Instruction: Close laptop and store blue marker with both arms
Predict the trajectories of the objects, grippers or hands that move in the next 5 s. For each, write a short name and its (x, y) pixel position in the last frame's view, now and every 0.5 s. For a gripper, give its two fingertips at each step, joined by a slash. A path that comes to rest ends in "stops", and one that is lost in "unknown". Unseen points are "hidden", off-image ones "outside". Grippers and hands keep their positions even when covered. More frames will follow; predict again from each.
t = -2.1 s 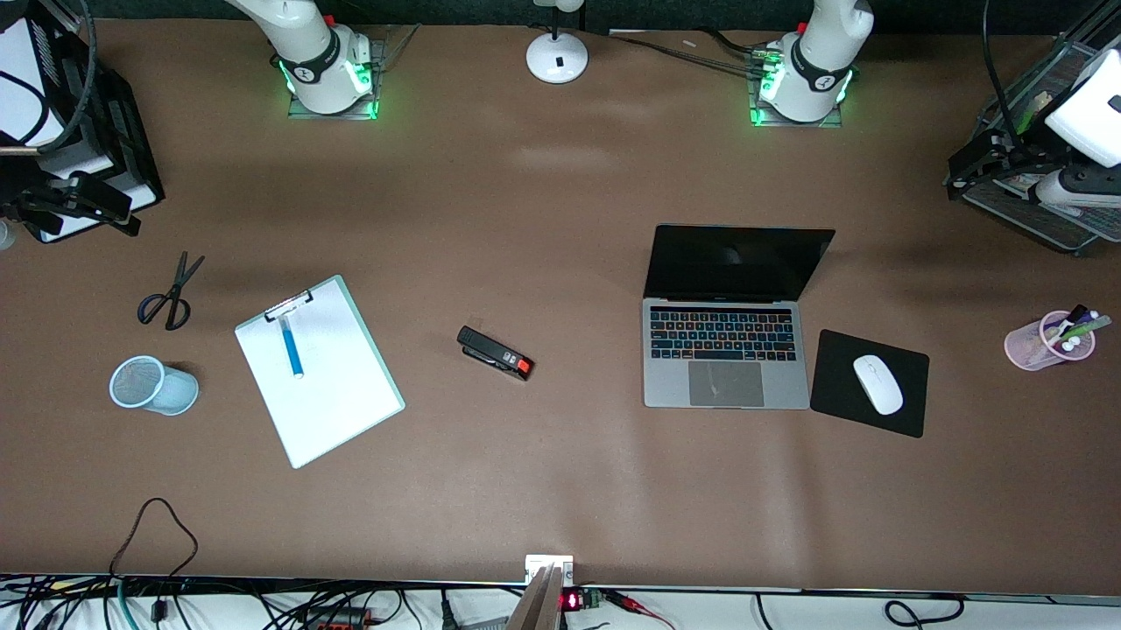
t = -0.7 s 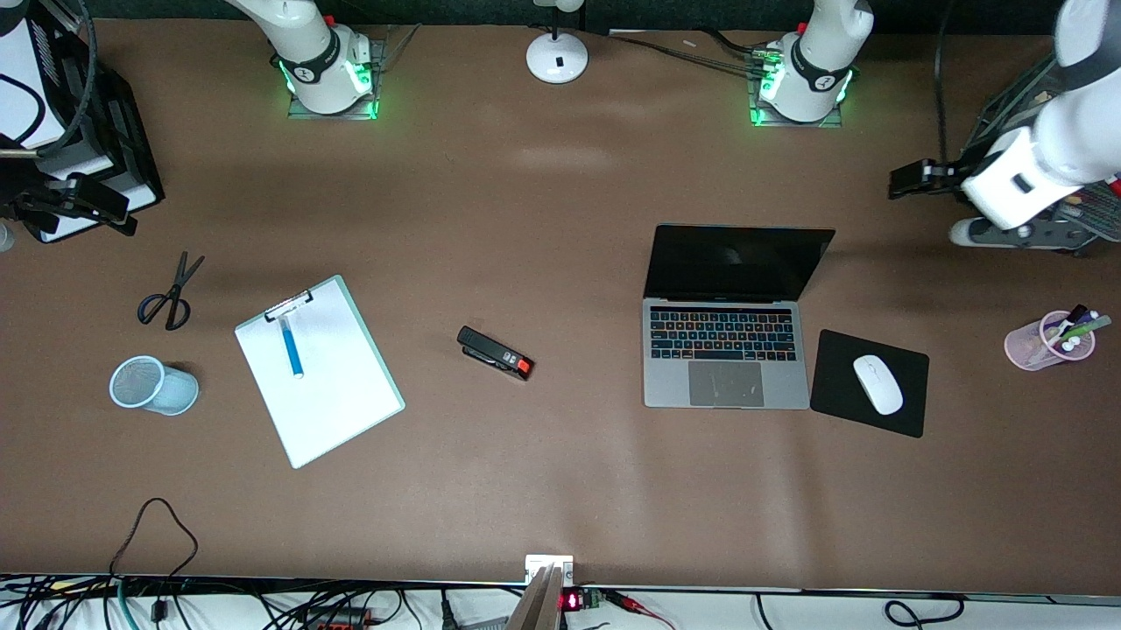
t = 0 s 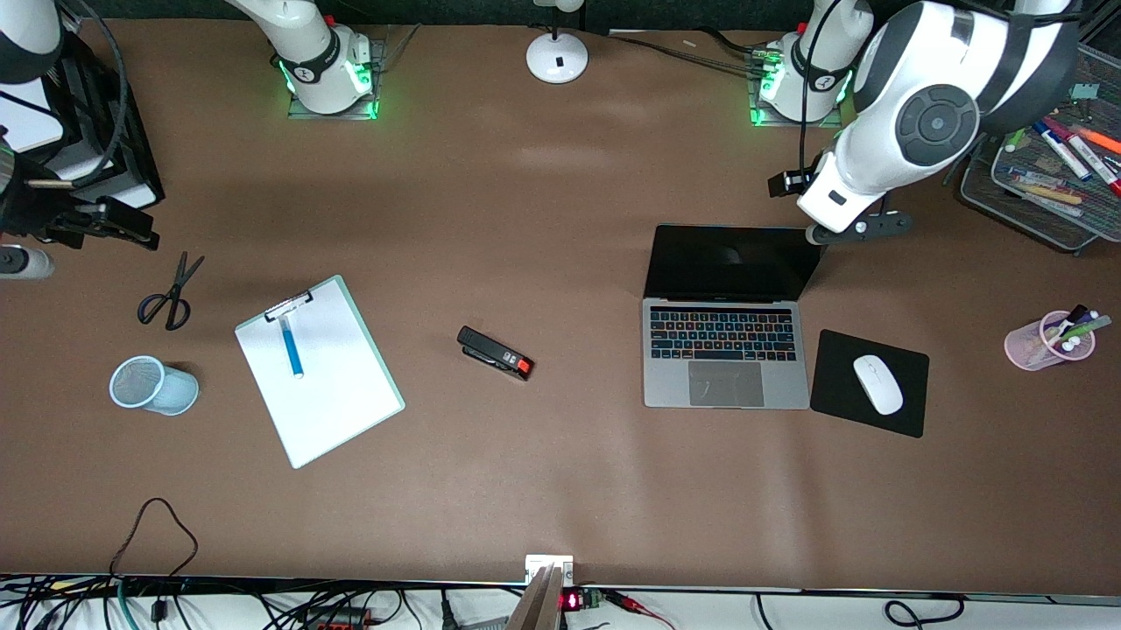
silver laptop: (730, 315) (730, 315) (730, 315) (730, 318) (727, 332) (725, 349) stops
robot's left gripper: (781, 191)/(838, 181) (770, 196)/(822, 188) (751, 209)/(803, 203) (742, 231)/(792, 226) (739, 256)/(790, 252) (736, 288)/(786, 283) (734, 313)/(782, 308) (735, 330)/(782, 324) (732, 350)/(776, 343) (725, 356)/(767, 349) (756, 368)/(800, 359)
robot's right gripper: (85, 244)/(153, 245) (119, 270)/(184, 271) (166, 318)/(224, 312) (214, 346)/(264, 338) (235, 373)/(283, 358) (259, 379)/(303, 362) (269, 377)/(301, 363) (276, 375)/(303, 363) (281, 373)/(300, 364) stops

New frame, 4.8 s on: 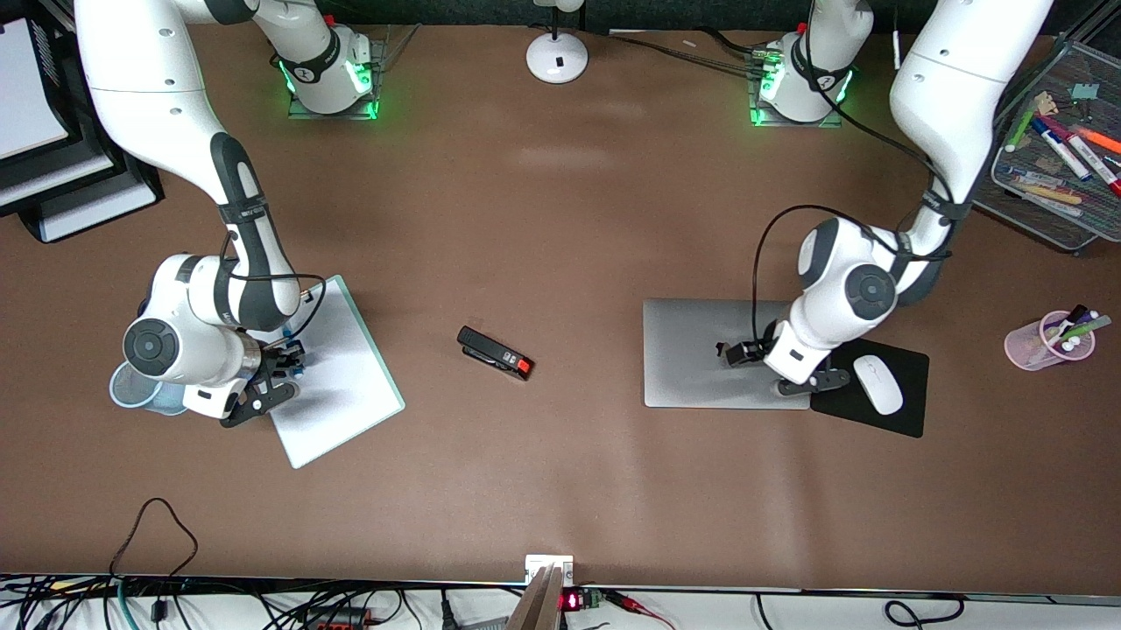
blue marker: (291, 347) (291, 347) (291, 347) (288, 350) (266, 367) (212, 375) (161, 384) (126, 378) (140, 343) (137, 350) (134, 357)
robot's left gripper: (733, 363)/(775, 356) (800, 359)/(848, 350) (852, 324)/(910, 312) (888, 279)/(954, 269) (919, 228)/(992, 221) (915, 204)/(991, 197) (912, 203)/(987, 197) (909, 209)/(985, 204) (915, 207)/(991, 202) (922, 208)/(998, 203) (929, 208)/(1005, 202)
robot's right gripper: (284, 373)/(300, 365) (288, 374)/(303, 366) (292, 372)/(300, 368) (291, 376)/(298, 372) (269, 398)/(278, 394) (218, 398)/(228, 392) (165, 394)/(174, 386) (126, 388)/(135, 378) (147, 343)/(151, 332) (158, 331)/(159, 321) (135, 354)/(138, 343)

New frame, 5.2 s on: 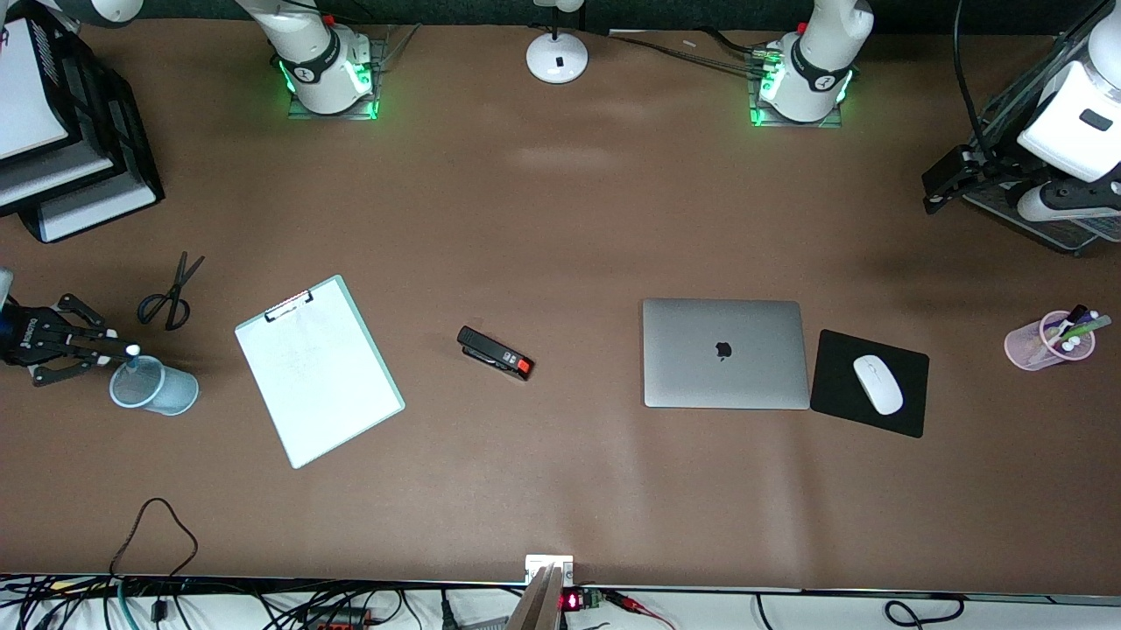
blue marker: (133, 359) (136, 366) (138, 371) (140, 372) (143, 373) (144, 375) (143, 378) (140, 394) stops
robot's right gripper: (137, 358)/(140, 348) (137, 369)/(140, 359) (143, 370)/(146, 360) (148, 371)/(151, 362) (150, 372)/(153, 362) (152, 373)/(156, 363) (153, 374)/(157, 365) (131, 390)/(148, 349) (85, 375)/(105, 319) (78, 355)/(109, 299) (90, 313)/(135, 270)

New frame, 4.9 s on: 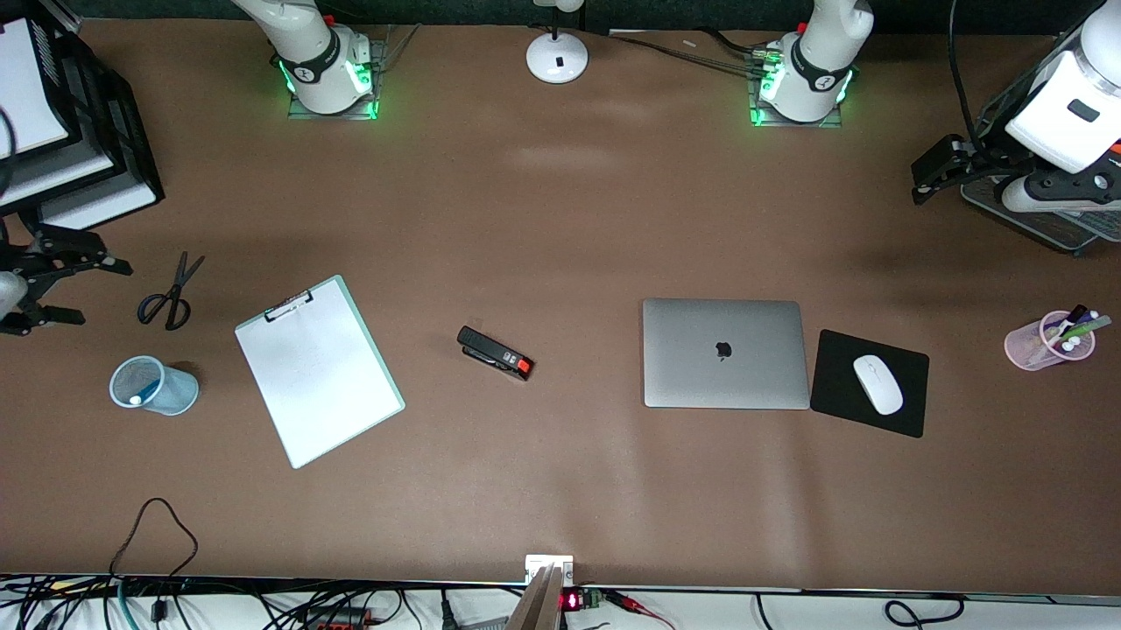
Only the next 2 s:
robot's right gripper: (87, 316)/(130, 271) (99, 283)/(161, 260) (30, 222)/(101, 222) (43, 215)/(110, 219) (35, 190)/(103, 193)

